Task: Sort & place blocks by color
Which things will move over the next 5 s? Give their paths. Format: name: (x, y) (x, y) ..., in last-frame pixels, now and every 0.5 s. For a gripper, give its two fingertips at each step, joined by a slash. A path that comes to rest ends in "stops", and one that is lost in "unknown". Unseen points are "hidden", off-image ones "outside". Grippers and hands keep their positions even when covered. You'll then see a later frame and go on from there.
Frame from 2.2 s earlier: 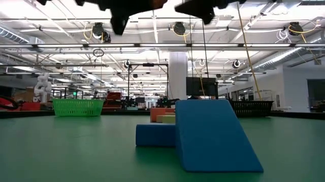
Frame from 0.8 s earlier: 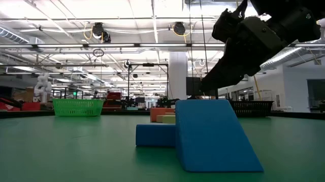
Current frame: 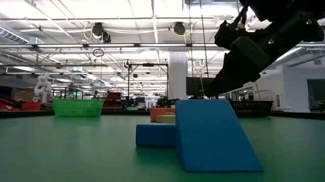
long plain wooden block: (179, 119) (179, 119) (179, 119) (176, 85) (173, 52) (169, 23) (165, 19) (165, 23) (141, 40) (102, 65) (91, 78)
robot's left gripper: outside outside outside outside (142, 21)/(147, 5) (150, 20)/(155, 4) (151, 23)/(156, 8) (153, 18)/(154, 13) (144, 31)/(146, 27) (96, 56)/(98, 54) (80, 70)/(82, 70)
robot's right gripper: (206, 92)/(208, 94) (201, 111)/(204, 111) (201, 124)/(204, 121) (199, 99)/(200, 99) (191, 48)/(193, 48) (183, 33)/(185, 32) (180, 24)/(181, 23) (178, 31)/(179, 27) (196, 35)/(195, 35) (195, 49)/(201, 49) (181, 70)/(189, 72)

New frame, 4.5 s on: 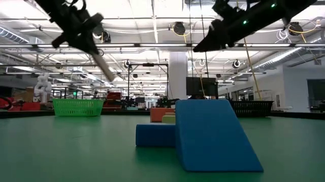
long plain wooden block: (102, 65) (91, 78) (83, 88) (79, 93) hidden hidden hidden hidden hidden hidden hidden
short plain wooden block: (176, 116) (176, 116) (176, 116) (176, 116) (176, 116) (176, 116) (173, 112) (169, 105) (164, 92) (155, 52) (152, 36)
robot's left gripper: (96, 56)/(98, 54) (80, 70)/(82, 70) (82, 78)/(85, 78) (82, 78)/(89, 78) (83, 75)/(91, 75) (108, 66)/(116, 63) (110, 64)/(118, 61) (113, 62)/(120, 58) (117, 59)/(124, 52) (131, 38)/(137, 26) (146, 36)/(151, 23)
robot's right gripper: (195, 49)/(201, 49) (181, 70)/(189, 72) (174, 88)/(181, 90) (173, 91)/(180, 93) (174, 94)/(181, 96) (173, 106)/(181, 106) (166, 117)/(174, 114) (172, 122)/(176, 121) (161, 89)/(164, 88) (155, 49)/(157, 49) (153, 36)/(154, 36)

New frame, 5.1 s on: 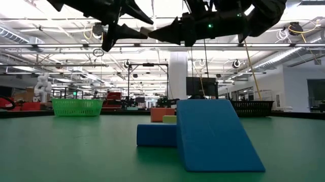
short plain wooden block: (151, 34) (151, 32) (142, 44) (117, 63) (86, 85) (83, 91) hidden hidden hidden hidden hidden
robot's left gripper: (148, 37)/(153, 24) (152, 32)/(154, 26) (150, 36)/(152, 32) (113, 67)/(116, 65) (88, 82)/(91, 82) (82, 91)/(88, 92) (90, 83)/(98, 83) (120, 70)/(125, 66) (122, 60)/(126, 54) (120, 55)/(124, 48) (120, 54)/(123, 47)
robot's right gripper: (152, 34)/(154, 34) (152, 32)/(153, 31) (165, 46)/(167, 45) (184, 59)/(187, 61) (186, 68)/(189, 68) (186, 84)/(190, 83) (181, 80)/(187, 81) (175, 75)/(178, 79) (164, 74)/(164, 78) (154, 103)/(156, 103) (160, 112)/(160, 114)

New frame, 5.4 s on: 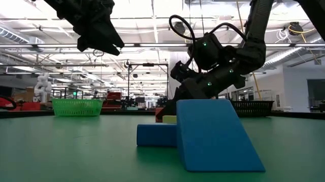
red cube block: (162, 115) (162, 94) (167, 44) (170, 28) (169, 27) (168, 25) (169, 28) (169, 31) (109, 18) (49, 5) hidden
robot's left gripper: (120, 54)/(123, 47) (122, 54)/(128, 45) (144, 37)/(150, 23) (159, 34)/(165, 15) (160, 36)/(168, 12) (162, 35)/(168, 17) (163, 31)/(167, 20) (163, 32)/(166, 21) (152, 36)/(156, 26) outside outside
robot's right gripper: (161, 115)/(162, 116) (159, 95)/(159, 96) (166, 40)/(165, 41) (167, 29)/(165, 31) (166, 27)/(164, 29) (165, 25)/(164, 27) (165, 27)/(164, 28) (165, 34)/(166, 35) (189, 54)/(189, 55) (201, 75)/(204, 74) (192, 65)/(197, 66)

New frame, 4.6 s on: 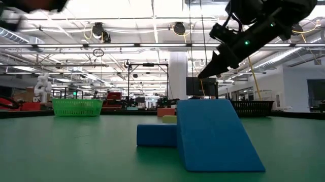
yellow-green block: (172, 120) (172, 120) (172, 120) (172, 120) (172, 120) (172, 120) (172, 120) (175, 90) (192, 63) (214, 72) (230, 85)
robot's left gripper: (32, 3)/outside outside outside outside outside outside outside outside (135, 16)/(139, 3) (140, 47)/(146, 40) (141, 53)/(148, 48)
robot's right gripper: (200, 75)/(203, 74) (192, 66)/(196, 67) (189, 77)/(193, 79) (183, 83)/(184, 86) (180, 102)/(183, 102) (172, 118)/(174, 115) (175, 123)/(176, 122) (172, 92)/(173, 94) (192, 60)/(194, 61) (207, 69)/(210, 69) (229, 84)/(235, 84)

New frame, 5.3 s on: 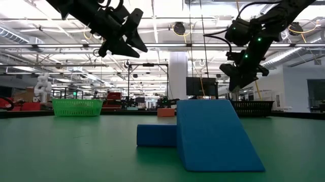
red-orange rectangular block: (166, 112) (166, 112) (166, 112) (166, 112) (165, 112) (165, 112) (165, 112) (168, 100) (171, 69) (183, 45) (184, 39)
robot's left gripper: (140, 55)/(147, 50) (145, 64)/(151, 61) (154, 76)/(159, 75) (153, 68)/(159, 66) (137, 58)/(143, 54) (128, 48)/(133, 44) (126, 49)/(130, 45) (126, 48)/(131, 44) (138, 51)/(142, 50) (161, 30)/(165, 28) (167, 25)/(172, 20)
robot's right gripper: (230, 87)/(237, 87) (217, 83)/(225, 85) (192, 67)/(197, 69) (177, 89)/(180, 88) (168, 99)/(170, 96) (166, 103)/(166, 100) (167, 113)/(167, 112) (172, 112)/(172, 112) (166, 65)/(166, 65) (186, 43)/(186, 43) (182, 34)/(182, 35)

